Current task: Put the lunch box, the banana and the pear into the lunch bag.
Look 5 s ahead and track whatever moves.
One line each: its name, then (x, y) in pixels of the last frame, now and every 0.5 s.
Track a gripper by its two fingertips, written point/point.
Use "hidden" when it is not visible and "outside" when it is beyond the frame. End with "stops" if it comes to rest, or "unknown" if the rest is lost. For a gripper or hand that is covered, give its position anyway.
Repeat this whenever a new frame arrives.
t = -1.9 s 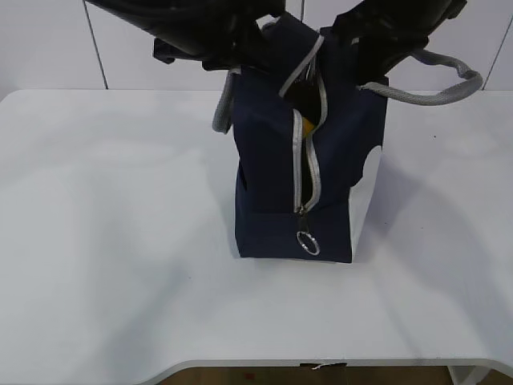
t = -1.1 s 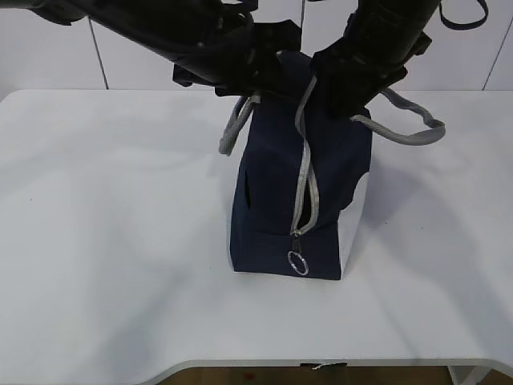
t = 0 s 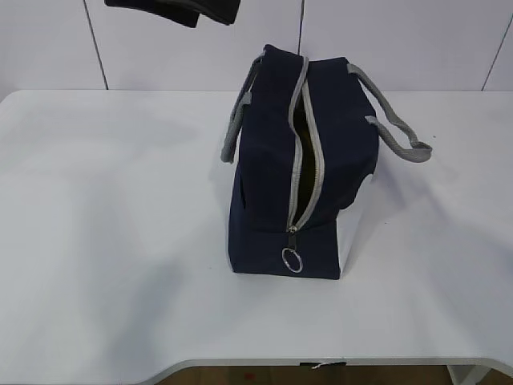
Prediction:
robot's left gripper: (198, 14)/(231, 11) (177, 28)/(207, 29) (176, 32)/(203, 35) (174, 32)/(201, 35) (171, 32)/(198, 36) (164, 31)/(190, 37) stops
robot's right gripper: outside (447, 144)/(474, 127) (384, 268)/(404, 238) (351, 293)/(368, 258) (313, 284)/(331, 257) (293, 284)/(309, 260) (284, 279)/(297, 261) (287, 267)/(287, 266) (298, 253)/(299, 252) (308, 225)/(309, 224) (297, 146)/(297, 146)

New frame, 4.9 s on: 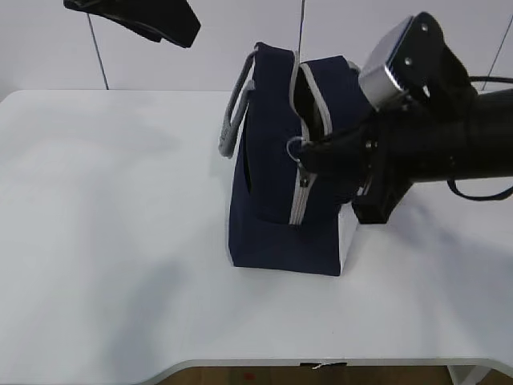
navy and white lunch bag: (298, 156) (292, 152) (285, 148) (281, 146) (281, 146) (280, 145) (280, 147) (277, 148) stops
robot's left gripper: (166, 31)/(193, 36) (169, 34)/(195, 39) (191, 93)/(214, 100) (205, 95)/(228, 102) (222, 111)/(244, 117) (235, 115)/(235, 115) (235, 124)/(235, 124) (235, 128)/(235, 128) (234, 130)/(235, 130) stops
robot's right gripper: (299, 161)/(299, 161) (286, 77)/(287, 76) (279, 48)/(279, 48) (279, 53)/(279, 52) (278, 51)/(279, 51) (281, 40)/(282, 40) (284, 27)/(285, 26) (295, 14)/(296, 13) (292, 11)/(292, 10) (297, 58)/(298, 58) (288, 30)/(289, 30)

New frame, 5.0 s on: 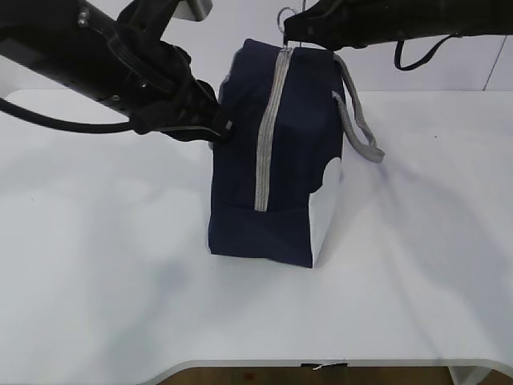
robot's left gripper: (234, 133)/(234, 133) (234, 133)/(234, 134) (233, 137)/(233, 137) (233, 140)/(233, 141) (230, 140)/(230, 140) (223, 89)/(252, 100) (226, 8)/(258, 13) (244, 25)/(272, 26) (224, 23)/(250, 17) (231, 38)/(256, 31) (234, 42)/(260, 33)
robot's right gripper: (288, 31)/(288, 31) (285, 30)/(285, 30) (285, 25)/(285, 25) (304, 36)/(304, 36) (310, 52)/(310, 52) (304, 38)/(304, 38) stops

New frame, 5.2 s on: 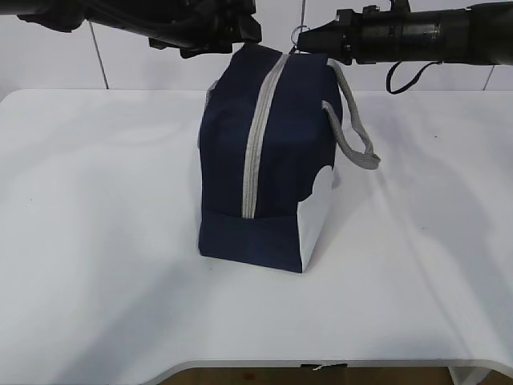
navy and white lunch bag: (268, 155) (267, 156) (267, 156) (267, 149) (268, 137) (269, 131) (271, 130) (266, 132) (255, 139) (247, 145) (242, 145)
robot's left gripper: (236, 42)/(261, 32) (248, 51)/(268, 44) (262, 57)/(263, 56) (270, 47)/(272, 46) (288, 32)/(289, 31) (285, 5)/(286, 5) (291, 11)/(292, 10) (287, 15)/(289, 14) (281, 30)/(282, 30) (254, 37)/(286, 40) (220, 5)/(257, 11)
robot's right gripper: (302, 42)/(303, 42) (302, 42)/(303, 42) (302, 42)/(303, 42) (306, 34)/(306, 34) (308, 56)/(308, 57) (307, 64)/(307, 64) (300, 31)/(310, 47) (339, 20)/(357, 26) outside outside outside

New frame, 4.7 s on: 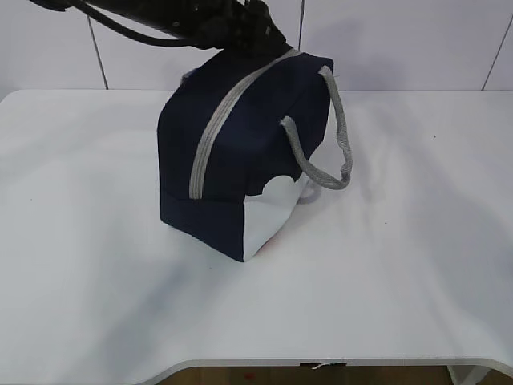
robot's left gripper: (246, 39)/(282, 45) outside outside/(58, 13) outside outside outside stops

